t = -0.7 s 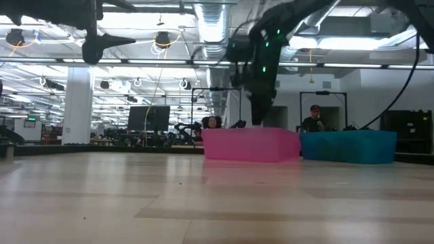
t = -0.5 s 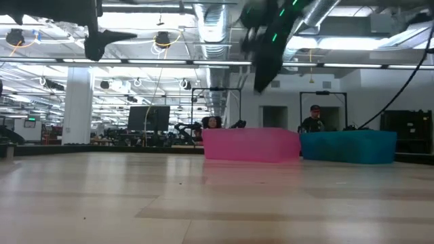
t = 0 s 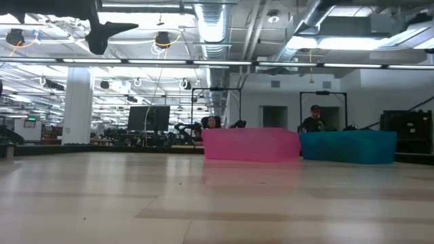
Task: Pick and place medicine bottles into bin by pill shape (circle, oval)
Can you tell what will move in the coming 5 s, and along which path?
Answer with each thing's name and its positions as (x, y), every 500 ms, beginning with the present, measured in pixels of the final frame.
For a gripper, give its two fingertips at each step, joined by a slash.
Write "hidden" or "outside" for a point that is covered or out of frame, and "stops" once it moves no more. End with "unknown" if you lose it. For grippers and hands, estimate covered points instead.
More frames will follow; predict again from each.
robot's left gripper: (137, 26)/outside (138, 37)/(138, 9) (138, 46)/(141, 23) (133, 41)/(133, 14) (123, 48)/(116, 15) (116, 72)/(112, 43) (114, 47)/(101, 22) (110, 43)/(92, 22) (109, 48)/(89, 31) (111, 55)/(94, 38) (111, 55)/(94, 39)
robot's right gripper: outside/(314, 9) (362, 18)/(360, 32) (350, 33)/(346, 50) (351, 36)/(340, 56) (351, 49)/(340, 68) (351, 49)/(340, 68) (347, 55)/(336, 72) (365, 39)/(344, 56) (369, 43)/(346, 58) stops

